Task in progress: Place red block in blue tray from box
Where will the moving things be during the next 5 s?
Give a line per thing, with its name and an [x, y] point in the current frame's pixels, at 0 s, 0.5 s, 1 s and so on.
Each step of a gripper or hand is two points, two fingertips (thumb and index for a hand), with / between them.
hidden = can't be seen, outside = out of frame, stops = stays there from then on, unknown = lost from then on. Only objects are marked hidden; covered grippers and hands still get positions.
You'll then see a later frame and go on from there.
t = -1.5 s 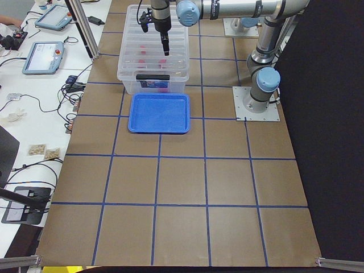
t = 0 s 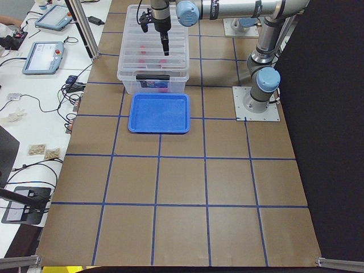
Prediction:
clear plastic box lid: [154, 39] [155, 33] [155, 27] [156, 22] [156, 20] stops
robot gripper: [167, 55]/[166, 52] [166, 54]/[165, 51] [165, 54]/[165, 50] [163, 56]/[163, 52] [162, 61]/[161, 58] [163, 68]/[162, 64] [163, 74]/[163, 70] [162, 76]/[162, 72] [161, 78]/[161, 74] stops

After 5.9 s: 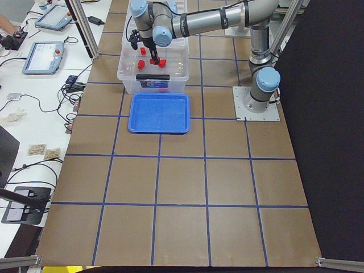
clear plastic box lid: [156, 18] [156, 18] [156, 18] [156, 18] [156, 18] [156, 20] [156, 23] [155, 29] [155, 36] [154, 39] [154, 40]
red block: [154, 61] [152, 74] [152, 88] [155, 99] [158, 111] [158, 115] stops
robot gripper: [155, 63]/[155, 60] [153, 77]/[152, 73] [151, 90]/[152, 86] [154, 102]/[154, 98] [156, 114]/[157, 110] [156, 118]/[157, 113] [155, 117]/[157, 111] [155, 99]/[155, 93] [154, 80]/[154, 76] [158, 61]/[157, 57] [164, 50]/[163, 46]
human hand: [16, 32]/[14, 35] [14, 35]/[12, 37] [13, 36]/[11, 38] [15, 33]/[15, 35] [17, 31]/[20, 31] stops

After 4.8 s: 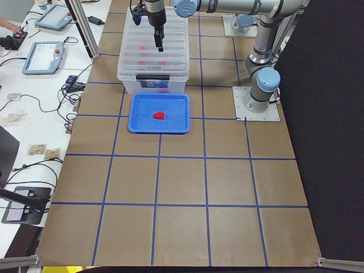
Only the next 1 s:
robot gripper: [161, 51]/[160, 47] [166, 49]/[165, 45] [171, 47]/[170, 43]

